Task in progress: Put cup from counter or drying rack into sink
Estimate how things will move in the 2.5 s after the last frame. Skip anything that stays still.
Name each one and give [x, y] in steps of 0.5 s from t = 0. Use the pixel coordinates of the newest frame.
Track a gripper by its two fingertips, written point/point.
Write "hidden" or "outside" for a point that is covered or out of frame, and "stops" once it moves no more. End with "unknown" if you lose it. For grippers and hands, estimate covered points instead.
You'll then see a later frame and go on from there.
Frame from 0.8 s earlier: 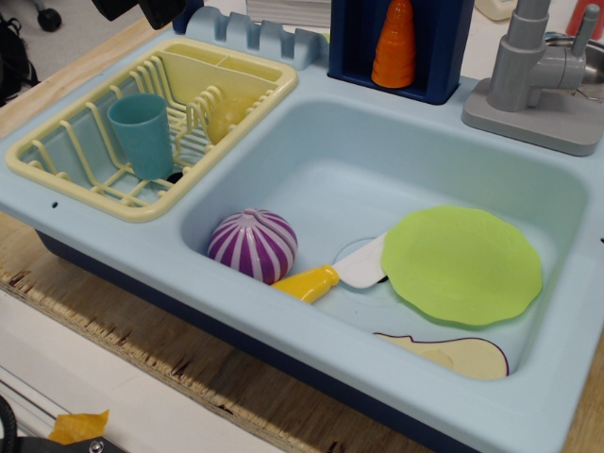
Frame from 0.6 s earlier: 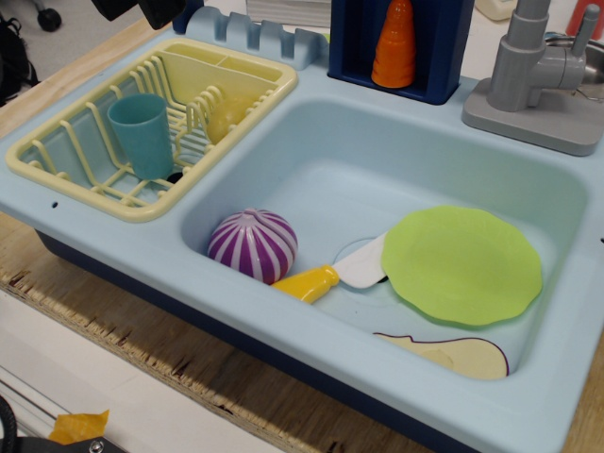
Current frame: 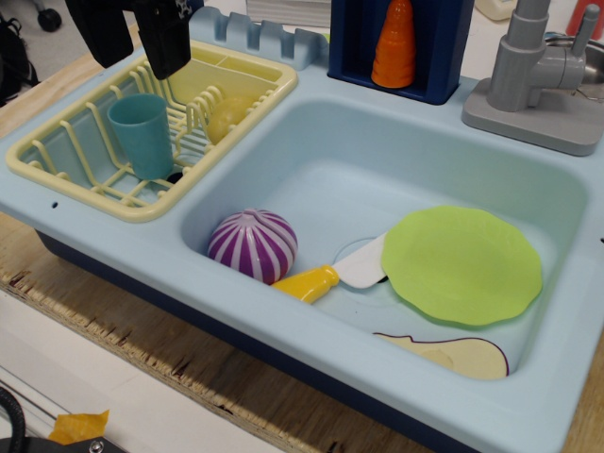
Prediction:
teal plastic cup: [142, 135] [142, 135] [140, 135] [137, 136] [148, 95] [216, 72]
black robot gripper: [119, 60]/[171, 72] [128, 98]/[181, 112] [128, 130]/[176, 145] [136, 144]/[165, 155] [154, 104]/[178, 114] [222, 81]/[248, 91]

